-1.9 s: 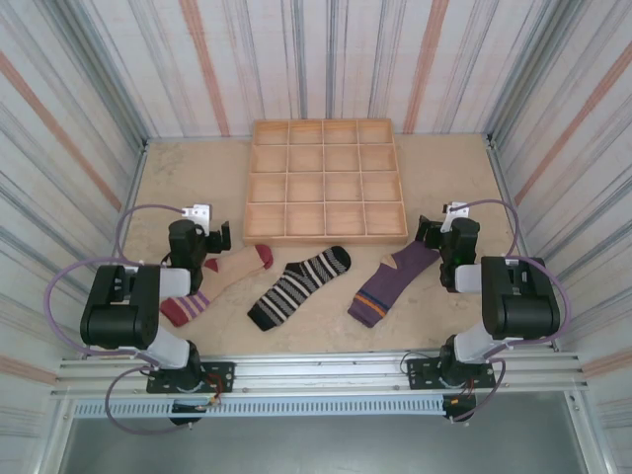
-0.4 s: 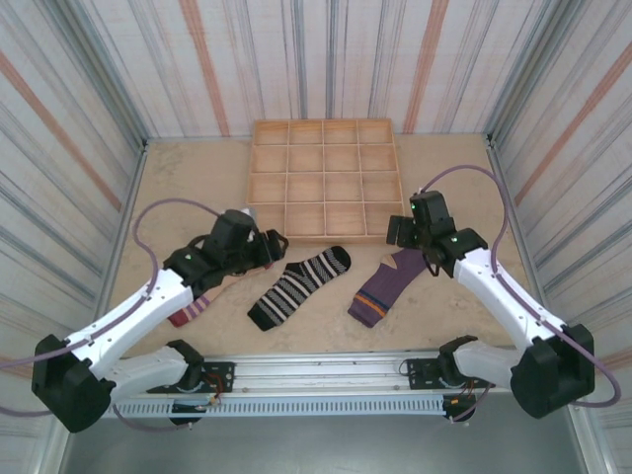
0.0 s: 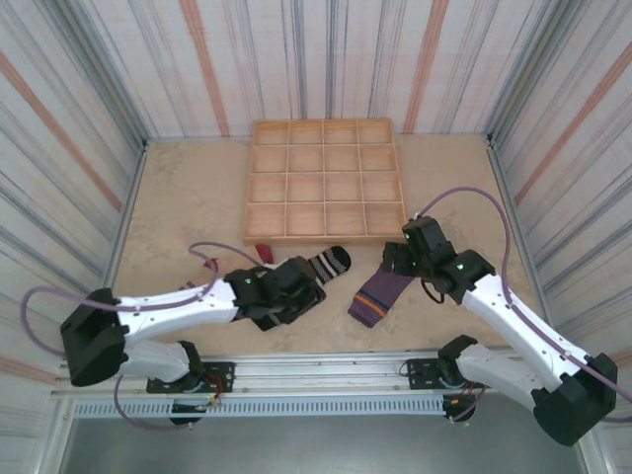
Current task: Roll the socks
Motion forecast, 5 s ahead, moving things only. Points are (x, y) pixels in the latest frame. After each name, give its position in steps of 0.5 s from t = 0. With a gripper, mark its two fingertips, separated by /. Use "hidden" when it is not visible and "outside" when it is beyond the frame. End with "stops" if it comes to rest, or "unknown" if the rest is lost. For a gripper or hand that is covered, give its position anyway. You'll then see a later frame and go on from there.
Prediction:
robot's left gripper: (304, 307)/(323, 294) (344, 313)/(357, 301) (351, 314)/(360, 306) (343, 302)/(344, 302) (334, 308)/(335, 307) (337, 308)/(338, 307) (338, 310)/(339, 309) (335, 309)/(344, 302) (332, 293)/(344, 284) (339, 296)/(348, 292) (341, 299)/(349, 296)
robot's right gripper: (385, 254)/(422, 257) (389, 260)/(425, 266) (392, 263)/(428, 269) (380, 285)/(411, 282) (352, 325)/(370, 310) (343, 326)/(359, 312) (344, 320)/(356, 310) (348, 313)/(349, 312) (355, 308)/(356, 307) (362, 305)/(363, 305) (354, 300)/(355, 300)

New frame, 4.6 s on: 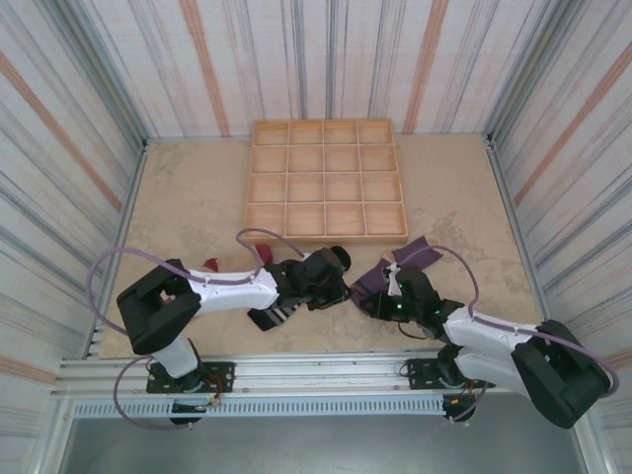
purple sock: (395, 273) (395, 272) (395, 272) (394, 271) (393, 271) (391, 272) (392, 273) (395, 272) (401, 273) (410, 277) (414, 277)
robot's left gripper: (341, 297)/(350, 293) (341, 298)/(349, 295) (342, 293)/(350, 289) (349, 289)/(352, 288) (345, 284)/(346, 284) (342, 289)/(344, 288) (341, 291)/(343, 290) (336, 292)/(347, 287) (336, 281)/(354, 271) (348, 291)/(362, 286) (359, 294)/(373, 290)
robot's right gripper: (362, 304)/(362, 305) (355, 300)/(355, 300) (359, 299)/(359, 299) (359, 298)/(359, 299) (362, 288)/(379, 292) (352, 311)/(374, 299) (344, 307)/(360, 294) (351, 301)/(352, 300) (366, 300)/(367, 300) (378, 301)/(378, 301) (380, 303)/(380, 304)

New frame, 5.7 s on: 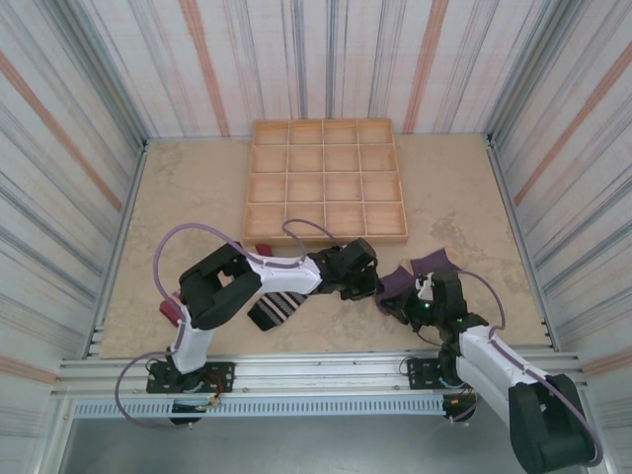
purple sock: (416, 277) (399, 279) (384, 279) (385, 278) (386, 279) (391, 281) (397, 284) (399, 285) (391, 284) (383, 283) (381, 282)
robot's left gripper: (373, 292)/(382, 289) (362, 285)/(365, 284) (340, 291)/(343, 290) (342, 293)/(345, 292) (339, 293)/(342, 291) (334, 289)/(353, 280) (340, 288)/(356, 283) (356, 293)/(370, 290) (368, 288)/(369, 288) (348, 283)/(350, 282) (339, 288)/(341, 288)
robot's right gripper: (382, 303)/(382, 304) (382, 290)/(393, 303) (353, 308)/(374, 300) (340, 307)/(360, 293) (345, 301)/(351, 297) (354, 300)/(355, 300) (371, 298)/(372, 298) (374, 300)/(375, 300) (373, 297)/(379, 303) (361, 287)/(380, 288) (344, 306)/(362, 294)

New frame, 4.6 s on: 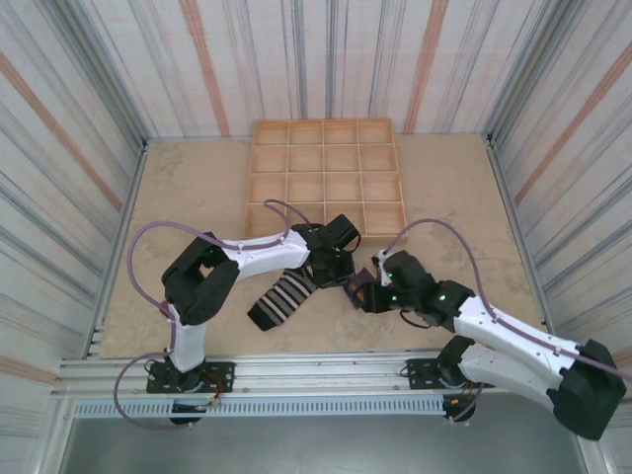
purple sock: (381, 282) (381, 282) (380, 282) (385, 285) (397, 291) (401, 293) (403, 294) (402, 292) (381, 282) (363, 281) (357, 281)
black and grey striped sock: (298, 286) (298, 286) (298, 286) (298, 286) (298, 286) (298, 286) (298, 286) (298, 286) (293, 288) (283, 290) (283, 290)
robot's left gripper: (345, 283)/(347, 283) (339, 289)/(341, 288) (339, 289)/(341, 289) (332, 292)/(352, 283) (341, 287)/(364, 278) (351, 291)/(369, 285) (366, 293)/(379, 289) (375, 289)/(379, 288) (343, 275)/(346, 273) (333, 289)/(337, 287) (324, 293)/(328, 291)
robot's right gripper: (355, 295)/(374, 291) (341, 305)/(360, 293) (344, 299)/(355, 292) (354, 298)/(355, 298) (378, 298)/(379, 298) (381, 303)/(381, 304) (383, 302)/(384, 303) (381, 295)/(387, 306) (382, 291)/(397, 308) (382, 280)/(393, 289) (379, 270)/(381, 271)

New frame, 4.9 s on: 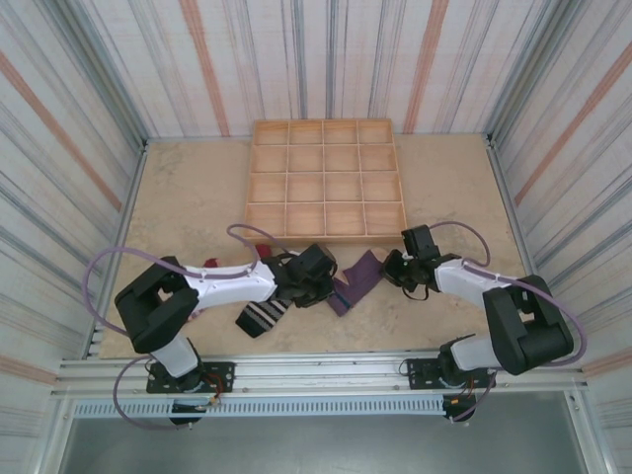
purple sock: (357, 281) (356, 281) (354, 281) (354, 282) (356, 283) (363, 281) (369, 283) (374, 283) (373, 284) (366, 285) (362, 287)
robot's left gripper: (326, 293)/(330, 292) (320, 296)/(323, 294) (321, 296)/(325, 294) (322, 298)/(325, 296) (324, 296)/(327, 294) (322, 295)/(339, 283) (326, 288)/(341, 279) (337, 286)/(350, 280) (349, 284)/(359, 279) (351, 280)/(354, 279) (332, 284)/(335, 283)
robot's right gripper: (382, 272)/(383, 273) (356, 265)/(379, 267) (338, 317)/(357, 300) (329, 315)/(343, 299) (332, 306)/(333, 305) (343, 296)/(344, 295) (350, 291)/(351, 291) (360, 291)/(361, 292) (364, 291)/(365, 292) (359, 284)/(370, 292) (349, 305)/(369, 299)

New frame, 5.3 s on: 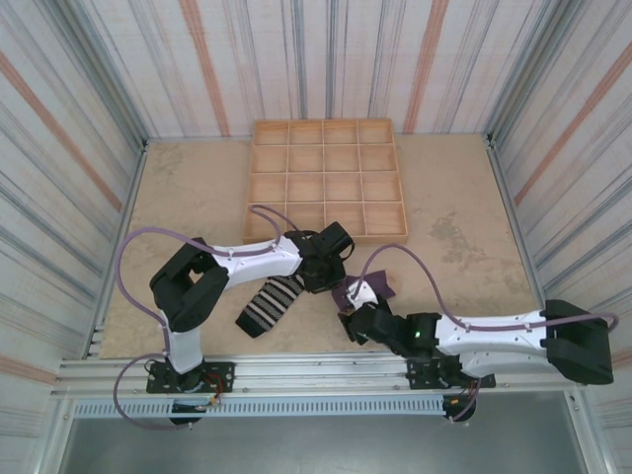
purple sock: (362, 290) (365, 291) (370, 294) (375, 296) (379, 298) (382, 299) (382, 300) (378, 298) (375, 296) (369, 288) (361, 279)
robot's left gripper: (334, 286)/(337, 285) (336, 289)/(339, 288) (328, 291)/(346, 281) (331, 286)/(347, 278) (350, 290)/(365, 285) (357, 291)/(365, 289) (355, 286)/(358, 285) (350, 285)/(353, 284) (353, 287)/(356, 286) (349, 292)/(353, 292) (338, 289)/(342, 288)
robot's right gripper: (341, 314)/(361, 299) (341, 304)/(354, 294) (353, 300)/(355, 299) (363, 301)/(365, 302) (366, 304)/(368, 305) (367, 304)/(369, 305) (374, 292)/(389, 302) (398, 292)/(417, 300) (402, 299)/(408, 302) (392, 277)/(393, 278) (371, 258)/(372, 258)

